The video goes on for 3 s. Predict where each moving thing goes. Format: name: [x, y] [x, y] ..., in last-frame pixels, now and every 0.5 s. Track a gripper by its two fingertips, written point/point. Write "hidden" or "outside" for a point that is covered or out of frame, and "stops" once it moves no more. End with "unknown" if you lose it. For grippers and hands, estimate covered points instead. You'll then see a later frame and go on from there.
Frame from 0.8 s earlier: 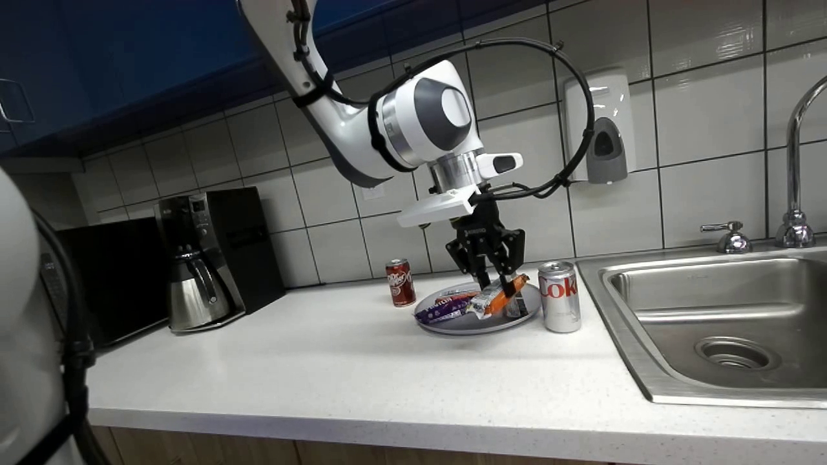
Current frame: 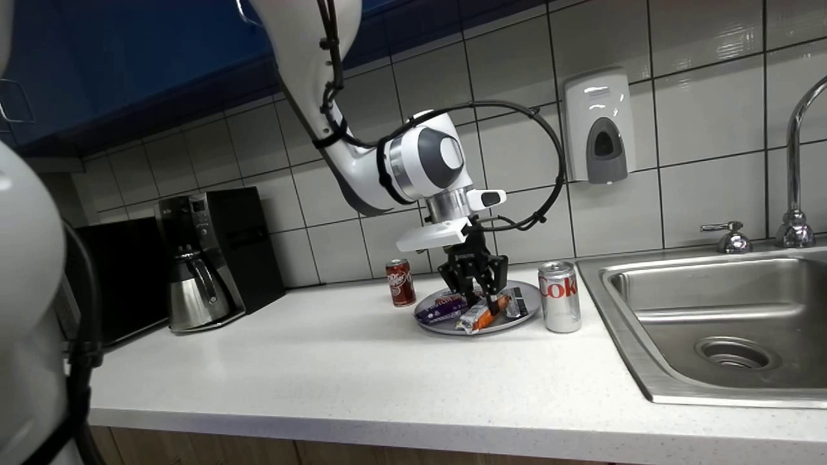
gripper: [495, 313]/[477, 313] [487, 312]/[470, 312] [495, 304]/[459, 304] [490, 290]/[449, 292] [475, 275]/[429, 279] [451, 270]/[399, 276] [431, 261]/[375, 269]

